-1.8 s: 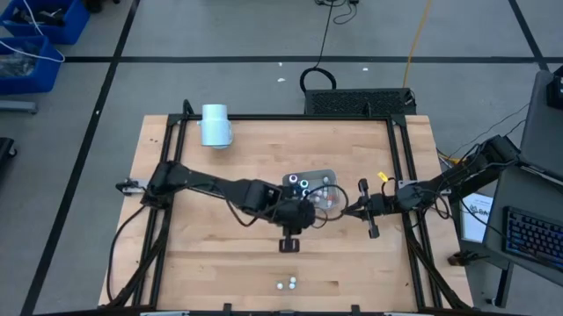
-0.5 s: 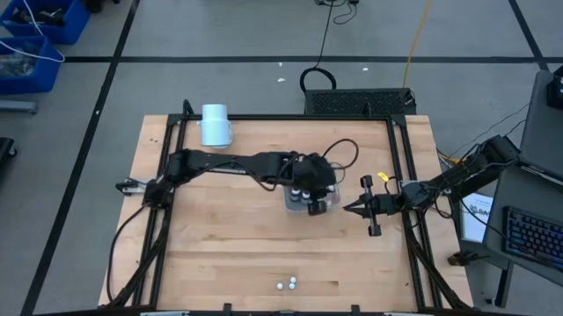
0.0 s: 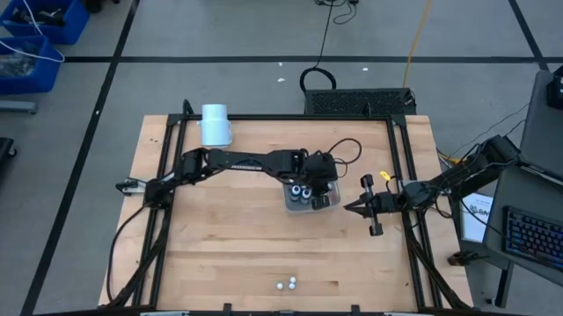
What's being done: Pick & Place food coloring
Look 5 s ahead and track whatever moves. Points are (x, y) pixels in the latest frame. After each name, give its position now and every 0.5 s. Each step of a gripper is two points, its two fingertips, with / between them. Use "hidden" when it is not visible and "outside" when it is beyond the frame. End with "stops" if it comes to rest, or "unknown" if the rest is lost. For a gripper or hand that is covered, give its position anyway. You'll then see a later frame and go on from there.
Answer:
robot's left gripper: (328, 185)/(329, 189) (328, 185)/(329, 189) (326, 187)/(327, 191) (329, 186)/(329, 192) (331, 190)/(331, 199) (256, 202)/(256, 203) (243, 232)/(243, 233) (243, 213)/(243, 213) (247, 203)/(247, 204) (248, 209)/(248, 212) (248, 207)/(249, 210)
robot's right gripper: (344, 208)/(344, 208) (344, 208)/(344, 208) (344, 208)/(344, 208) (344, 208)/(344, 208) (344, 208)/(344, 208) (343, 210)/(343, 210) (343, 210)/(343, 210) (338, 224)/(338, 224) (317, 263)/(317, 263) (289, 289)/(286, 284) (298, 282)/(292, 273)

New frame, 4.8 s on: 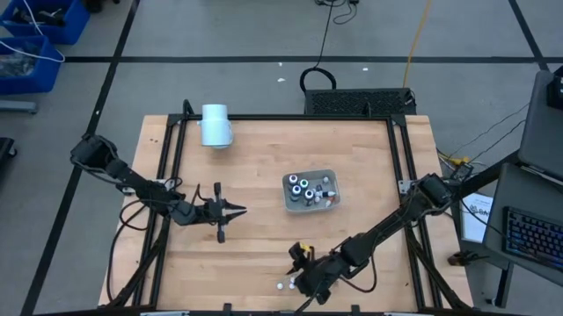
robot's right gripper: (292, 284)/(287, 275) (300, 280)/(294, 272) (296, 286)/(289, 279) (295, 288)/(287, 281) (292, 286)/(285, 280) (294, 284)/(289, 279) (294, 283)/(290, 280) (292, 281)/(290, 278) (314, 207)/(314, 204) (326, 185)/(326, 182) (325, 184)/(326, 182)

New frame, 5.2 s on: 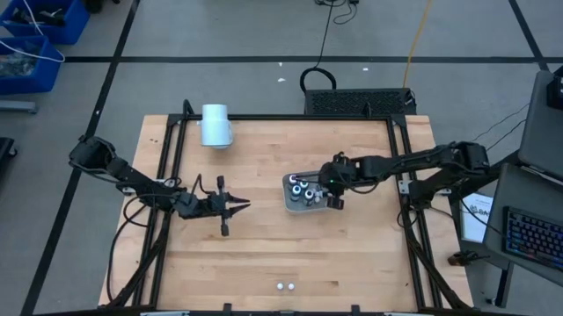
robot's left gripper: (251, 202)/(252, 205) (251, 202)/(252, 205) (251, 202)/(252, 205) (251, 200)/(252, 203) (257, 199)/(257, 202) (272, 253)/(271, 256) (284, 287)/(282, 297) (280, 277)/(278, 293) (283, 278)/(280, 294) stops
robot's right gripper: (326, 185)/(326, 183) (329, 186)/(330, 183) (329, 185)/(331, 179) (341, 184)/(341, 184) (341, 195)/(341, 195) stops

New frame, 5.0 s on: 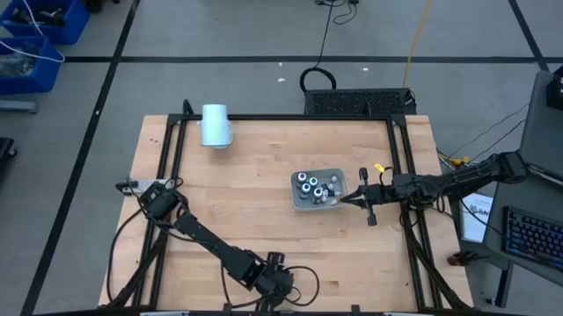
robot's left gripper: (286, 281)/(282, 297) (281, 285)/(279, 293) (285, 287)/(283, 295) (282, 285)/(281, 293) (284, 286)/(283, 291) (291, 280)/(290, 284) (335, 202)/(334, 206) (341, 179)/(339, 182) (336, 165)/(335, 168) (343, 191)/(341, 194) (341, 191)/(341, 195)

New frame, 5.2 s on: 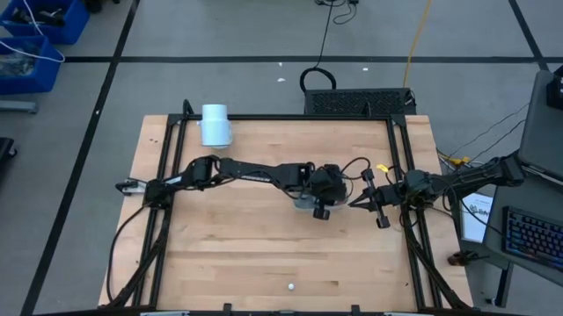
robot's left gripper: (341, 194)/(340, 198) (340, 195)/(339, 199) (343, 194)/(341, 200) (288, 210)/(288, 211) (258, 190)/(258, 190) (224, 178)/(224, 178) stops
robot's right gripper: (349, 204)/(349, 204) (349, 204)/(349, 204) (349, 204)/(349, 204) (349, 205)/(349, 205) (344, 210)/(344, 210) (332, 221)/(332, 221) (311, 239)/(311, 239) (299, 270)/(299, 270) (293, 289)/(289, 283) stops

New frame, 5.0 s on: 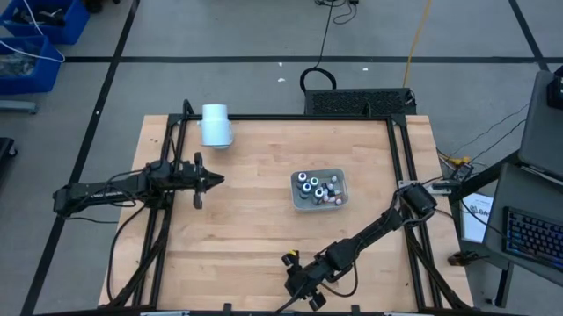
robot's right gripper: (291, 293)/(287, 285) (291, 289)/(289, 287) (301, 243)/(300, 240) (329, 181)/(329, 178) (336, 181)/(337, 178) (334, 184)/(334, 181) (334, 184)/(335, 179) (334, 179)/(334, 175) (353, 173)/(353, 172) (355, 180)/(355, 180) (353, 181)/(353, 181)

